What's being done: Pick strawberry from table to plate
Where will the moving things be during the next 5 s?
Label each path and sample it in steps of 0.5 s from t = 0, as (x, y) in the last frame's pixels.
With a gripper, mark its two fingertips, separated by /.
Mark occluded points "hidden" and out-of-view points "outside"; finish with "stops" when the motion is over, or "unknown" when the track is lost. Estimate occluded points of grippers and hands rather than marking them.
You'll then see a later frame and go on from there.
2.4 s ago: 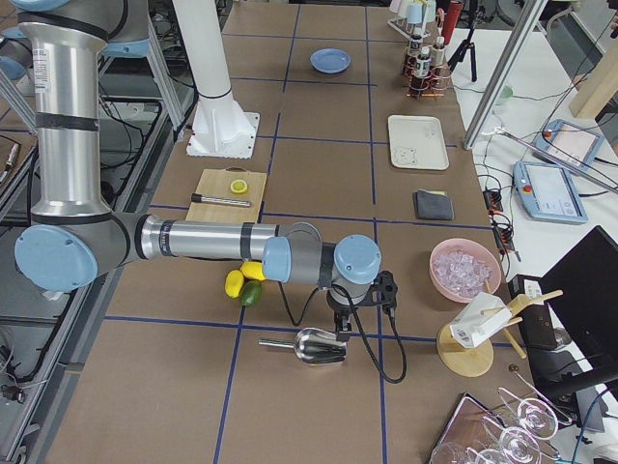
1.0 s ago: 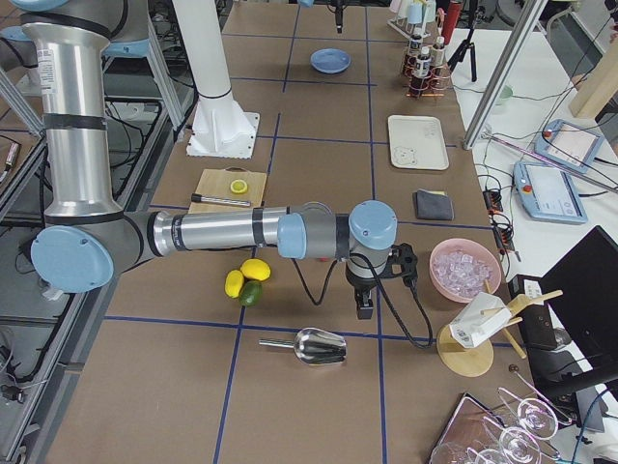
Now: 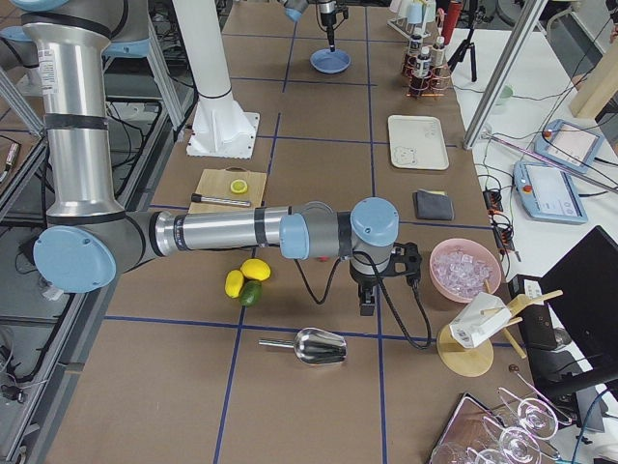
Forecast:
blue plate: (330, 61) (330, 61) (331, 59) (332, 57) (333, 55) (358, 56) (345, 99) (331, 129) (329, 134) stops
robot's left gripper: (331, 49)/(331, 54) (331, 53)/(331, 54) (331, 53)/(331, 55) (328, 54)/(328, 54) (337, 45)/(337, 45) (353, 54)/(353, 54) (333, 91)/(334, 92) (319, 119)/(319, 119) (318, 121)/(319, 122) (320, 110)/(326, 115) (323, 103)/(331, 108)
robot's right gripper: (363, 274)/(365, 308) (364, 273)/(365, 307) (364, 273)/(365, 307) (365, 270)/(367, 304) (365, 261)/(367, 294) (366, 242)/(366, 271) (341, 243)/(342, 270) (332, 241)/(333, 267) (331, 239)/(331, 264) (327, 239)/(328, 263) (324, 239)/(326, 262)

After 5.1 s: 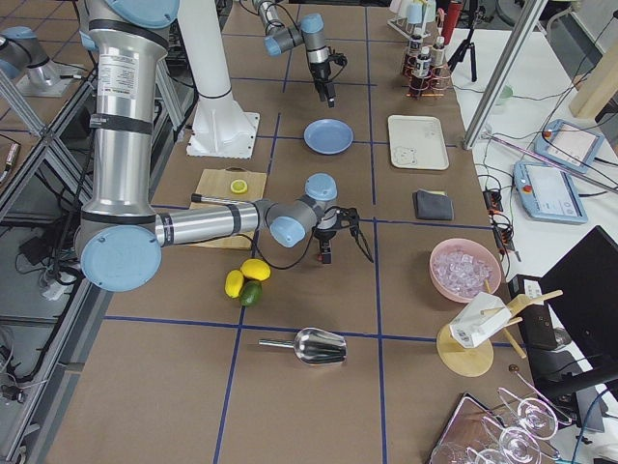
red strawberry: (323, 256) (323, 256) (328, 223) (333, 185) (335, 157) (334, 147) (332, 138) stops
robot's left gripper: (323, 102)/(331, 107) (325, 101)/(332, 106) (329, 95)/(337, 100) (345, 72)/(349, 80) (360, 40)/(358, 51) (373, 15)/(368, 27) (378, 1)/(372, 14) outside/(373, 11) outside/(372, 12) outside/(370, 11) outside/(364, 7)
robot's right gripper: (324, 240)/(326, 263) (323, 248)/(324, 260) (326, 238)/(326, 246) (338, 190)/(338, 197) (336, 143)/(336, 149) (334, 129)/(334, 135) (333, 127)/(333, 132) (332, 133)/(331, 138) (332, 127)/(331, 138) (343, 116)/(341, 131) (361, 149)/(366, 168)

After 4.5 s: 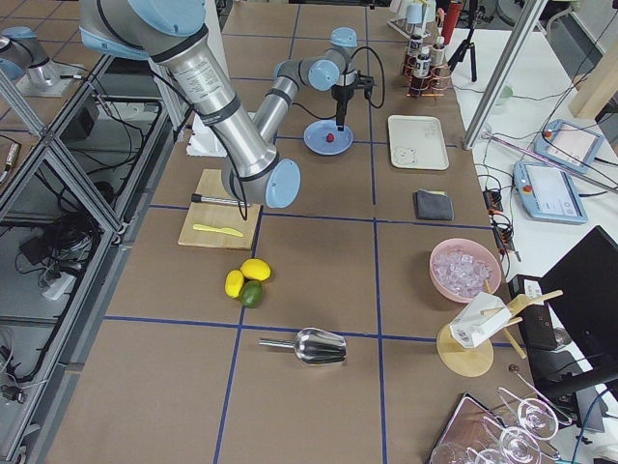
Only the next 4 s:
robot's left gripper: outside/(370, 11) outside/(363, 6) outside outside stops
robot's right gripper: (344, 117)/(342, 133) (362, 152)/(367, 171) (364, 213)/(372, 240) (351, 264)/(357, 296) (344, 306)/(348, 342) (344, 308)/(349, 344) (346, 307)/(350, 343) stops

